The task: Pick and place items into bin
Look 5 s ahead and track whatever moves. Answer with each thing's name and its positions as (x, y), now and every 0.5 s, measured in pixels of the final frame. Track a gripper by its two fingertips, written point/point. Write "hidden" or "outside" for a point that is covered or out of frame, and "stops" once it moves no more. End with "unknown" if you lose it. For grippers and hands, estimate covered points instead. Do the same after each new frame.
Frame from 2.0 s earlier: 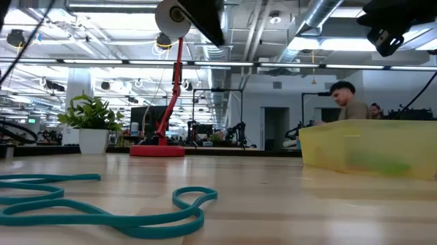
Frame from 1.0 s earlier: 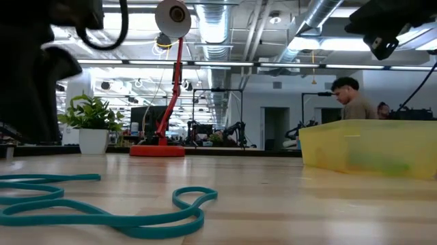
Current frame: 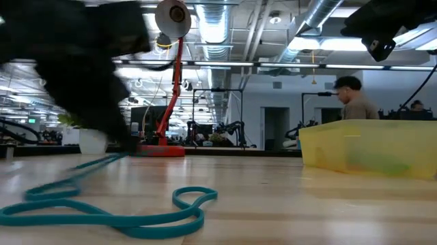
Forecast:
teal rubber band: (85, 174) (280, 56) (324, 90) (350, 113) (356, 144) (359, 156) stops
robot's left gripper: (131, 150)/(131, 150) (290, 28)/(290, 28) (314, 63)/(314, 63) (349, 86)/(349, 86) (346, 92)/(346, 92) (337, 106)/(341, 103) (330, 20)/(333, 11) outside outside (116, 27)/(116, 25) (107, 18)/(105, 16)
robot's right gripper: (344, 25)/(341, 33) (344, 25)/(341, 33) outside/(345, 5) outside/(346, 6) outside/(346, 6) outside/(346, 6) outside/(347, 8) (347, 3)/(343, 13) outside outside/(215, 2) (206, 44)/(207, 51)

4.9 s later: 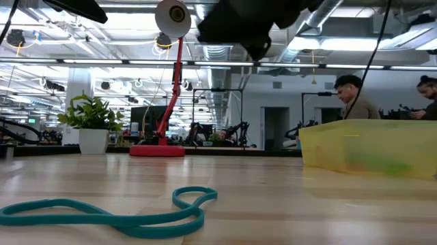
teal rubber band: (115, 214) (115, 214) (115, 214) (115, 214) (115, 214) (113, 214) (119, 202) (228, 164) (317, 129) (337, 108) (354, 138)
robot's right gripper: (197, 23)/(197, 34) (211, 63)/(213, 70) (227, 141)/(221, 144) (211, 173)/(206, 170) (204, 168)/(202, 166) (200, 229)/(197, 223) (201, 170)/(201, 170) (259, 134)/(259, 134) (294, 70)/(294, 70) (333, 57)/(333, 57) (351, 99)/(352, 99)

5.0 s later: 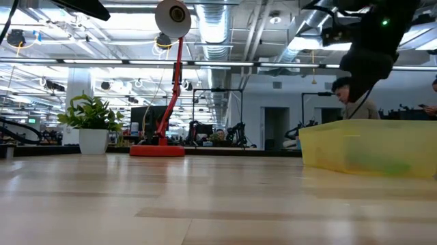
teal rubber band: (354, 138) (359, 152) (365, 158) stops
robot's left gripper: (109, 16)/(107, 13) (83, 27)/(78, 23) outside outside (86, 42)/(85, 37) (85, 19)/(82, 13) outside (87, 3)/outside (88, 21)/(81, 15) (86, 43)/(79, 38) (86, 44)/(79, 39)
robot's right gripper: (351, 99)/(352, 99) (344, 118)/(346, 114) (350, 90)/(351, 88) (372, 38)/(371, 41) (374, 55)/(369, 60) (380, 14)/(372, 22) (368, 8)/(360, 15) (352, 31)/(347, 37) (351, 48)/(345, 54) (351, 51)/(345, 57) (351, 53)/(345, 58)

